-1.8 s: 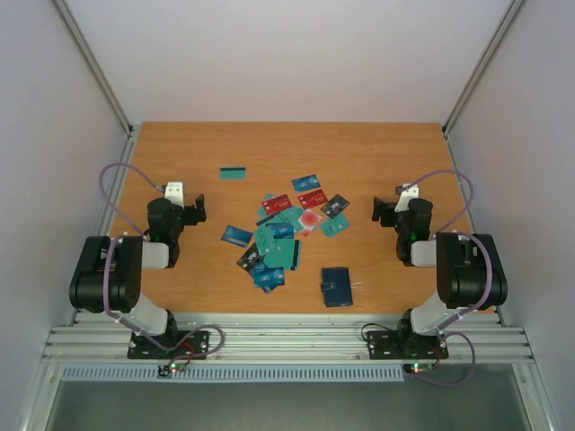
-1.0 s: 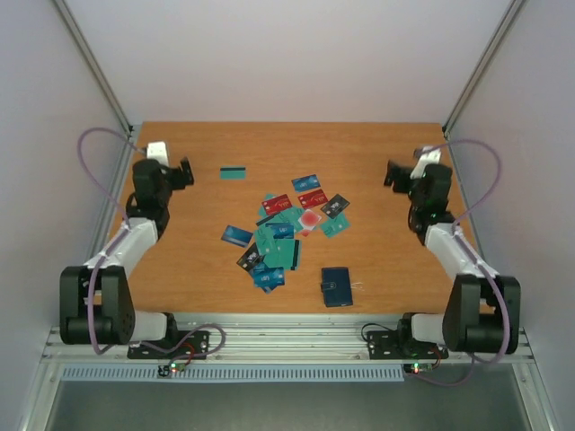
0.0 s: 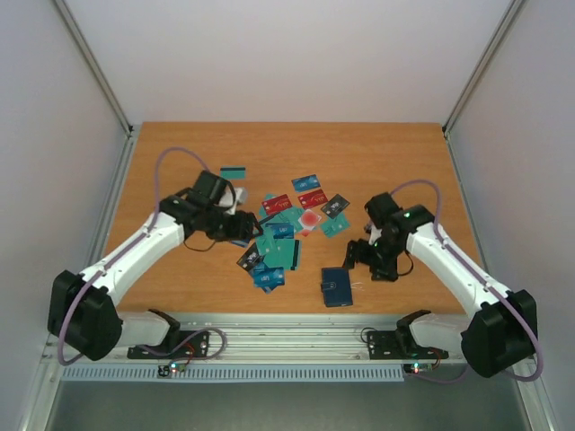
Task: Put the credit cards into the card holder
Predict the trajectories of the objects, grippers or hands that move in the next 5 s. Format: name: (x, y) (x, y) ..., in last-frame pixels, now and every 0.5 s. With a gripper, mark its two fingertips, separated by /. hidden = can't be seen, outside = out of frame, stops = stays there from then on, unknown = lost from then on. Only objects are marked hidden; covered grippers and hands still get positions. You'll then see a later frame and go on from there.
dark blue card holder: (337, 286) (337, 286) (334, 285) (327, 259) (311, 219) (299, 198) (292, 190) (286, 183) (283, 178) (286, 176) (289, 181)
robot's left gripper: (242, 233)/(262, 231) (281, 251)/(297, 253) (284, 247)/(299, 249) (286, 217)/(302, 220) (259, 190)/(276, 186) (267, 183)/(273, 174) (276, 170)/(275, 166) (278, 164)/(277, 163) (276, 157)/(276, 156) (280, 157)/(280, 155) (282, 164)/(284, 152)
robot's right gripper: (343, 270)/(371, 278) (344, 288)/(364, 293) (345, 295)/(351, 297) (337, 265)/(337, 265) (324, 225)/(324, 225) (308, 207)/(308, 208) (301, 201)/(301, 201) (292, 189)/(308, 198) (299, 168)/(304, 175) (291, 174)/(294, 180) (294, 181)/(295, 183)

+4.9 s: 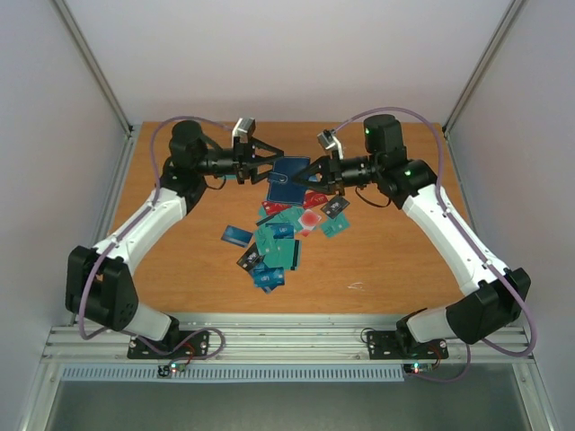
dark blue card holder: (288, 181) (293, 190) (297, 199) (296, 205) (293, 209) (297, 208) (295, 191) (291, 189) (289, 187) (290, 179) (300, 168)
robot's left gripper: (283, 164)/(283, 153) (271, 191)/(289, 193) (280, 207)/(297, 218) (273, 201)/(289, 212) (250, 191)/(267, 199) (232, 189)/(256, 197) (262, 191)/(281, 196) (262, 188)/(277, 191) (261, 186)/(274, 187) (277, 184)/(283, 185) (271, 168)/(273, 165)
robot's right gripper: (293, 181)/(294, 182) (306, 200)/(308, 201) (298, 207)/(300, 208) (297, 210)/(299, 211) (293, 212)/(295, 213) (302, 205)/(304, 206) (297, 190)/(300, 191) (296, 190)/(298, 191) (292, 188)/(294, 189) (295, 179)/(295, 180) (308, 166)/(308, 167)

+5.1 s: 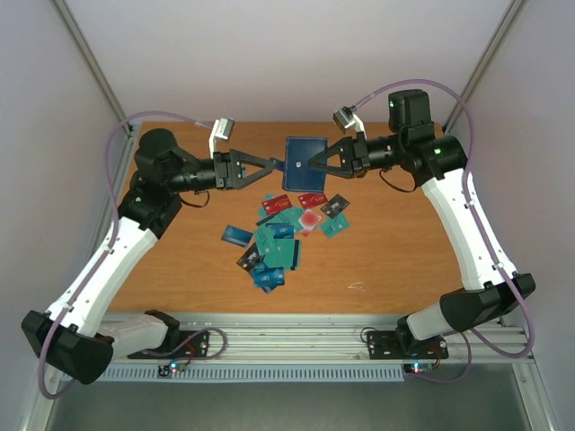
dark blue card holder: (304, 164) (304, 163) (304, 162) (307, 162) (310, 162) (300, 183) (300, 196) (304, 205) (314, 220) (324, 237) (335, 245)
robot's left gripper: (270, 167)/(271, 164) (273, 167)/(274, 165) (282, 172)/(283, 169) (289, 171)/(290, 170) (294, 169)/(294, 169) (287, 189)/(287, 189) (291, 201)/(291, 201) (292, 206)/(292, 206) (296, 225)/(296, 225) (310, 243)/(310, 243) (317, 242)/(317, 242)
robot's right gripper: (310, 166)/(310, 167) (310, 165)/(310, 166) (310, 163)/(309, 164) (310, 162)/(310, 163) (308, 160)/(315, 168) (315, 183)/(339, 193) (309, 199)/(334, 203) (313, 206)/(327, 208) (333, 234)/(334, 234) (349, 253)/(350, 253) (353, 262)/(360, 263)

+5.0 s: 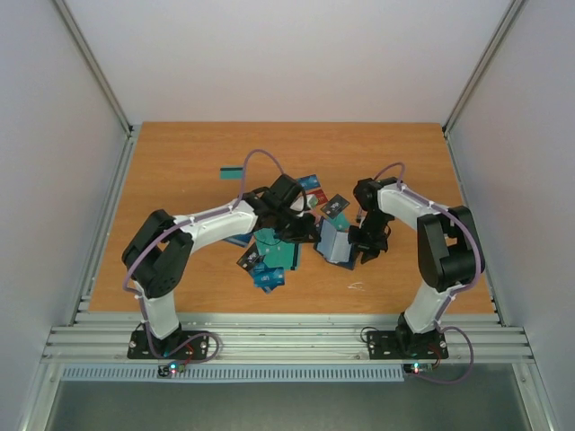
dark blue card holder: (336, 243) (337, 253) (339, 254) (339, 258) stops
blue credit card: (269, 277) (269, 277) (269, 277) (269, 277) (269, 277) (269, 277) (272, 282) (272, 294) (271, 302) (272, 303) (277, 304)
blue credit card: (264, 277) (264, 277) (264, 277) (264, 277) (264, 277) (264, 277) (267, 282) (267, 293) (266, 300) stops
teal credit card: (274, 254) (274, 254) (274, 254) (274, 254) (274, 254) hidden hidden hidden hidden (269, 270) (269, 270)
robot's left gripper: (319, 240)/(319, 240) (318, 249)/(318, 249) (321, 250)/(321, 250) (317, 258)/(319, 258) (292, 260)/(307, 259) (259, 266)/(280, 269) (259, 263)/(278, 267) (260, 285)/(280, 289) (254, 285)/(275, 288) (242, 301)/(259, 305) (258, 301)/(272, 306)
robot's right gripper: (354, 261)/(362, 263) (353, 244)/(362, 246) (335, 250)/(338, 251) (343, 262)/(346, 263) (341, 261)/(349, 264) (342, 253)/(350, 256) (339, 260)/(347, 264) (330, 275)/(337, 279) (316, 298)/(326, 301) (298, 310)/(313, 315) (291, 309)/(307, 316)

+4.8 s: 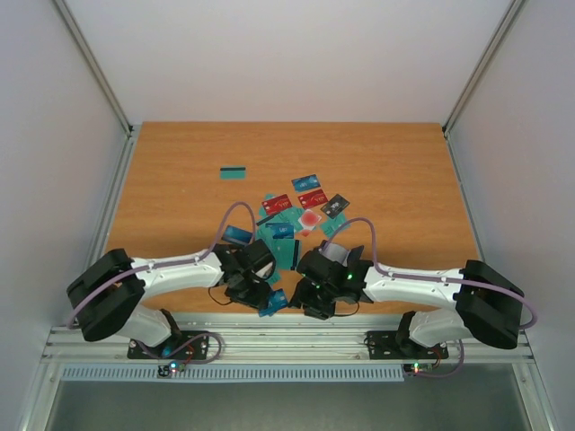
blue credit card: (273, 303) (285, 306) (284, 306) (284, 307) (285, 309) (282, 307) (283, 289) (294, 250) hidden hidden hidden
robot's left gripper: (253, 302)/(267, 306) (268, 304)/(281, 308) (269, 296)/(281, 300) (276, 300)/(285, 304) (280, 303)/(288, 306) (281, 303)/(289, 307) (269, 271)/(286, 278) (247, 225)/(271, 230) (265, 233)/(283, 219) (273, 219)/(283, 200) (284, 206)/(287, 200)
robot's right gripper: (289, 306)/(304, 313) (297, 311)/(317, 319) (297, 315)/(315, 324) (291, 311)/(306, 320) (287, 312)/(300, 320) (292, 314)/(293, 315) (287, 298)/(287, 299) (302, 259)/(302, 259) (304, 226)/(304, 226) (301, 219)/(302, 219) (300, 219)/(300, 219)

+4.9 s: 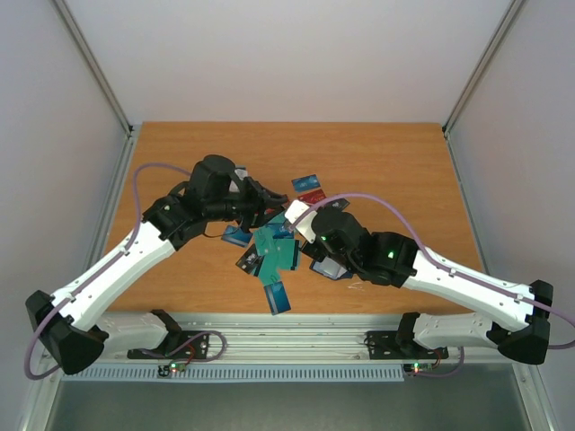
blue credit card: hidden hidden (287, 187) (299, 189) (299, 189) (301, 190) (303, 192) (308, 203) (316, 222) (324, 241) (322, 245)
robot's left gripper: (283, 206)/(286, 199) (289, 206)/(289, 206) (285, 187)/(285, 187) (295, 188)/(295, 188) (294, 188)/(294, 188) (296, 190)/(296, 190) (298, 192)/(298, 192) (299, 200)/(301, 197) (287, 233)/(297, 232) (294, 244)/(299, 244) (297, 246)/(301, 246)
robot's right gripper: (300, 220)/(300, 219) (300, 220)/(305, 212) (310, 242)/(341, 220) (309, 214)/(318, 222) (311, 206)/(315, 210) (310, 201)/(312, 203) (306, 198)/(306, 199) (312, 205)/(312, 206) (338, 246)/(338, 246) (329, 243)/(329, 243) (323, 245)/(324, 246)

